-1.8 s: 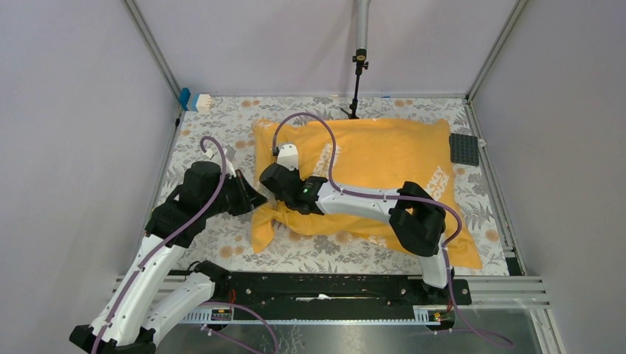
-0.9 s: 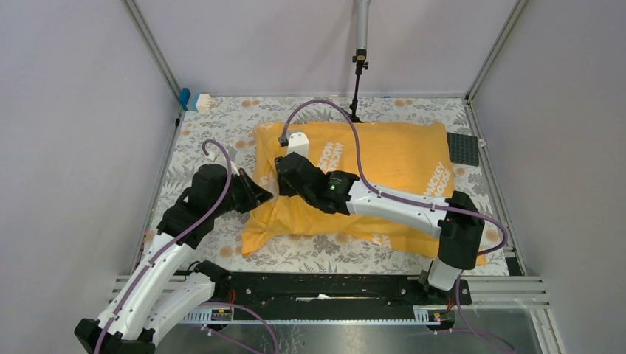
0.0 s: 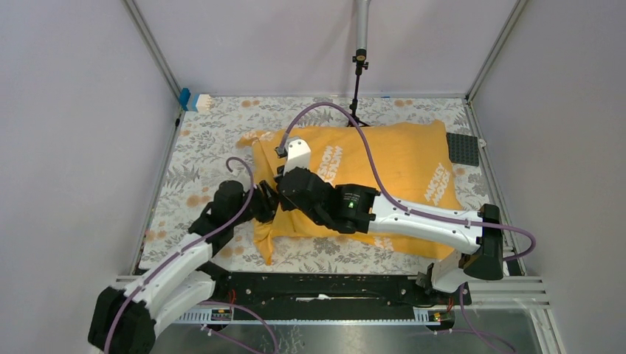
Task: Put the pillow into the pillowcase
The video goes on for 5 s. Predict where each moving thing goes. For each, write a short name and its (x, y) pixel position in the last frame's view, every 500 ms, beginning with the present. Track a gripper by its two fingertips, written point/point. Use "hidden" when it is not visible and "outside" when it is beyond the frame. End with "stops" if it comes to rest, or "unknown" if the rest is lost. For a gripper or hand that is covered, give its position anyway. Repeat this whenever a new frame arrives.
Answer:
robot's left gripper: (289, 207)/(295, 204) (264, 195)/(275, 190) (272, 189)/(276, 188) (256, 183)/(266, 180) (264, 188)/(276, 186) (266, 173)/(267, 173) (297, 191)/(298, 191) (304, 174)/(307, 172) (281, 192)/(295, 186) (271, 201)/(280, 197) (299, 191)/(299, 191)
robot's right gripper: (278, 186)/(278, 186) (293, 194)/(293, 194) (293, 189)/(293, 189) (292, 187)/(292, 187) (291, 189)/(291, 189) (287, 186)/(287, 186) (284, 183)/(284, 183) (277, 179)/(277, 179) (278, 168)/(278, 168) (277, 171)/(277, 171) (280, 180)/(280, 180)

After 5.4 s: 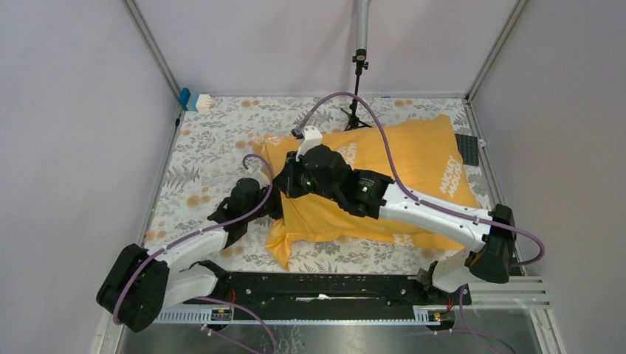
orange pillowcase: (371, 186) (371, 185) (370, 186) (370, 187) (370, 187) (369, 187) (367, 189) (364, 191) (363, 192) (361, 192) (358, 192)
robot's left gripper: (304, 205)/(305, 204) (284, 208)/(295, 204) (270, 211)/(286, 204) (258, 209)/(274, 203) (263, 201)/(273, 196) (285, 197)/(300, 191) (266, 210)/(286, 202) (262, 207)/(281, 198) (243, 194)/(265, 182) (223, 171)/(248, 155) (262, 169)/(269, 164)
robot's right gripper: (274, 181)/(274, 181) (272, 182)/(272, 182) (271, 181)/(271, 181) (271, 180)/(271, 180) (277, 180)/(277, 180) (271, 180)/(271, 180) (261, 183)/(261, 183) (268, 186)/(268, 186) (271, 184)/(271, 184) (244, 186)/(250, 184) (265, 193)/(290, 184)

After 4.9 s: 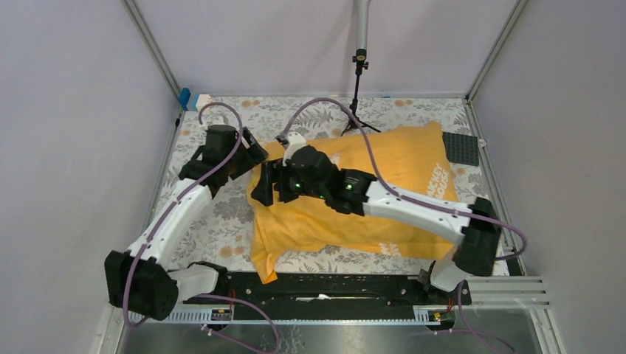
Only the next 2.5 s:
robot's left gripper: (248, 165)/(265, 153) (276, 136)/(276, 136) (270, 138)/(270, 138) (251, 126)/(264, 120) (258, 135)/(284, 132) (255, 166)/(280, 165)
robot's right gripper: (252, 194)/(273, 187) (327, 175)/(355, 173) (344, 197)/(369, 198) (347, 180)/(373, 181) (353, 164)/(377, 164) (351, 163)/(374, 163)

